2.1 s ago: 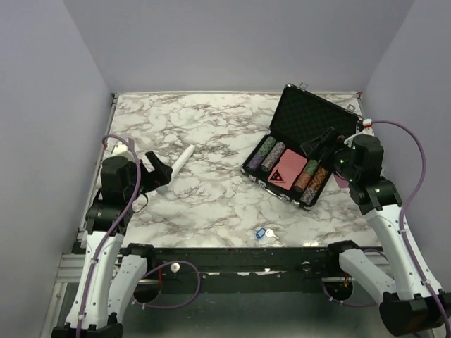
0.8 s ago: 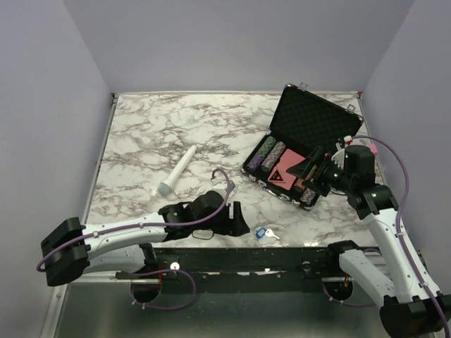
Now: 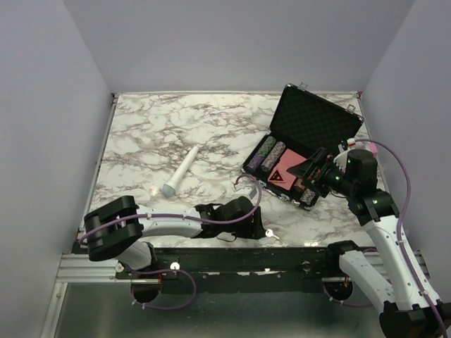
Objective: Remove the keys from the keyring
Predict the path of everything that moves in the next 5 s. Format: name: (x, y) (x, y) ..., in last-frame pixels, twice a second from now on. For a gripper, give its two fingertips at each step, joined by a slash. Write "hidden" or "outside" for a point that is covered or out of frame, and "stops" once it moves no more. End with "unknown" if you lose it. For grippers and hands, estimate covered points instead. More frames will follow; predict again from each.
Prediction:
keyring with silver key and blue tag: (266, 233) (266, 233) (266, 233) (266, 233) (266, 229) (256, 211) (225, 192) (199, 188) (193, 188) stops
robot's left gripper: (252, 232)/(265, 234) (254, 234)/(265, 235) (260, 235)/(267, 236) (263, 237)/(263, 237) (265, 233)/(265, 233) (255, 216)/(255, 216) (223, 196)/(223, 196) (194, 195)/(194, 195) (190, 194)/(190, 194) stops
robot's right gripper: (289, 169)/(302, 181) (289, 169)/(302, 181) (289, 169)/(302, 181) (289, 169)/(302, 181) (282, 172)/(291, 182) (285, 158)/(286, 162) (231, 131)/(230, 136) (207, 159)/(203, 166) (198, 174)/(194, 179) (195, 177)/(191, 181) (191, 187)/(186, 188)

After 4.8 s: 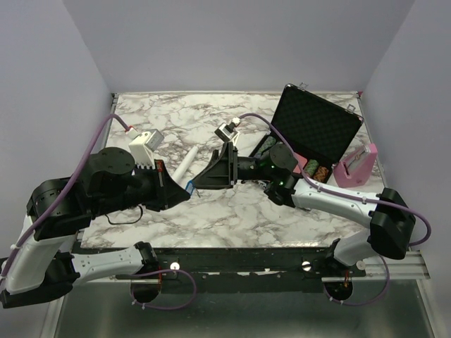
keyring with silver key and blue tag: (192, 188) (190, 185) (189, 184) (189, 183) (189, 187) (189, 194) (188, 196) (185, 200) (183, 207) (181, 210) (181, 211)
robot's left gripper: (189, 194)/(189, 194) (186, 190)/(186, 190) (184, 189)/(184, 189) (185, 189)/(185, 189) (171, 190)/(186, 191) (166, 199)/(182, 204) (179, 195)/(191, 203) (179, 194)/(188, 201) (180, 195)/(185, 200) (180, 196)/(185, 201) (184, 200)/(184, 200)
robot's right gripper: (192, 183)/(187, 185) (192, 191)/(186, 192) (191, 192)/(187, 192) (188, 193)/(188, 193) (188, 196)/(188, 196) (191, 203)/(191, 203) (190, 208)/(190, 208) (188, 211)/(188, 211) (186, 215)/(186, 215) stops

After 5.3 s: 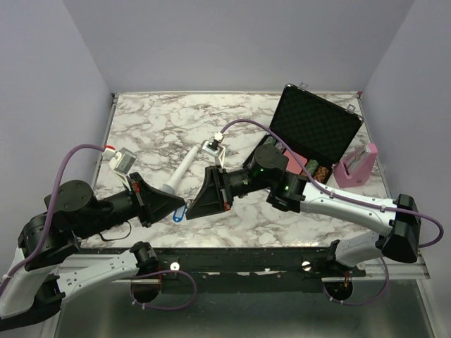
keyring with silver key and blue tag: (181, 211) (180, 211) (178, 211) (177, 210) (175, 209) (175, 209) (176, 209) (176, 209) (182, 208) (199, 211) (210, 215)
robot's left gripper: (184, 201)/(184, 201) (185, 201)/(185, 201) (180, 199)/(180, 199) (176, 196)/(176, 196) (176, 196)/(176, 196) (177, 197)/(177, 197) (178, 197)/(178, 197) (179, 197)/(179, 197) (169, 194)/(182, 199) (169, 198)/(174, 206) (184, 196)/(183, 205)
robot's right gripper: (186, 217)/(186, 216) (185, 217)/(184, 212) (187, 206)/(187, 202) (184, 204)/(184, 201) (183, 202)/(183, 200) (182, 200)/(182, 198) (182, 198)/(182, 197) (181, 197)/(182, 197) (182, 198)/(182, 198) (194, 204)/(194, 204) (214, 208)/(214, 208)

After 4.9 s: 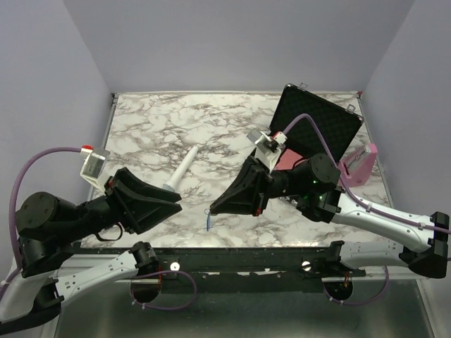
keyring with silver key and blue tag: (209, 218) (212, 207) (212, 204) (209, 202) (207, 200) (209, 199) (208, 200) (206, 204) (205, 210) (203, 216) (202, 213)
robot's left gripper: (180, 196)/(180, 205) (203, 187)/(205, 195) (206, 191)/(208, 199) (198, 190)/(200, 197) (203, 192)/(204, 195) (203, 192)/(203, 193) (203, 192)/(203, 192) (201, 194)/(201, 194) (197, 198)/(197, 198) (186, 184)/(196, 199) (183, 189)/(186, 196)
robot's right gripper: (210, 208)/(210, 208) (218, 198)/(218, 198) (216, 192)/(216, 192) (207, 192)/(207, 192) (205, 193)/(205, 193) (205, 192)/(205, 192) (205, 191)/(205, 191) (203, 193)/(203, 193) (199, 198)/(199, 198) (200, 208)/(200, 208) (201, 205)/(201, 205)

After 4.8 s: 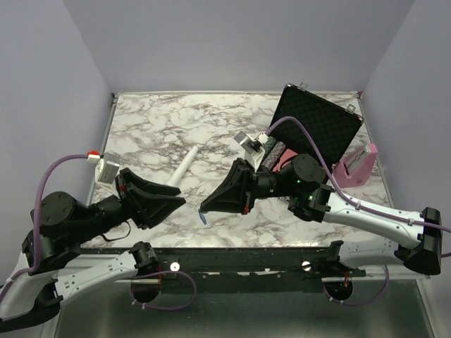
keyring with silver key and blue tag: (202, 215) (201, 210) (199, 209) (202, 209) (200, 209) (197, 211) (196, 212) (197, 209) (199, 207) stops
robot's left gripper: (180, 190)/(185, 199) (190, 191)/(193, 198) (197, 196)/(198, 199) (199, 198)/(199, 198) (199, 197)/(199, 197) (195, 202)/(195, 202) (186, 187)/(195, 203) (155, 179)/(163, 193) (173, 186)/(176, 196) (178, 186)/(180, 195) (187, 187)/(188, 194)
robot's right gripper: (200, 206)/(200, 206) (201, 202)/(201, 202) (201, 200)/(201, 200) (201, 200)/(201, 200) (201, 201)/(201, 201) (197, 204)/(197, 204) (194, 209)/(194, 209) (196, 202)/(196, 202) (201, 196)/(201, 196) stops

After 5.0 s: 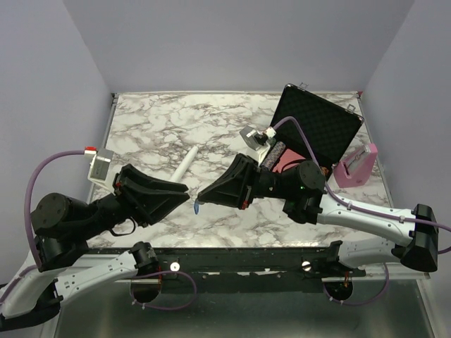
keyring with silver key and blue tag: (197, 205) (196, 205) (196, 205) (197, 203) (195, 205) (192, 208) (188, 212) (185, 215) (186, 212) (187, 208) (187, 207)
robot's left gripper: (187, 187)/(188, 194) (193, 189)/(194, 192) (193, 191)/(194, 193) (193, 191)/(193, 191) (193, 193)/(193, 193) (191, 197)/(191, 197) (190, 197)/(190, 197) (170, 178)/(179, 196) (162, 187)/(168, 198) (174, 186)/(177, 192) (182, 191)/(183, 196)
robot's right gripper: (198, 195)/(198, 195) (196, 196)/(196, 196) (197, 196)/(197, 196) (197, 195)/(197, 195) (196, 196)/(196, 196) (192, 200)/(192, 200) (189, 205)/(189, 205) (186, 210)/(186, 210) (188, 204)/(188, 204) (188, 201)/(188, 201) (188, 199)/(188, 199)

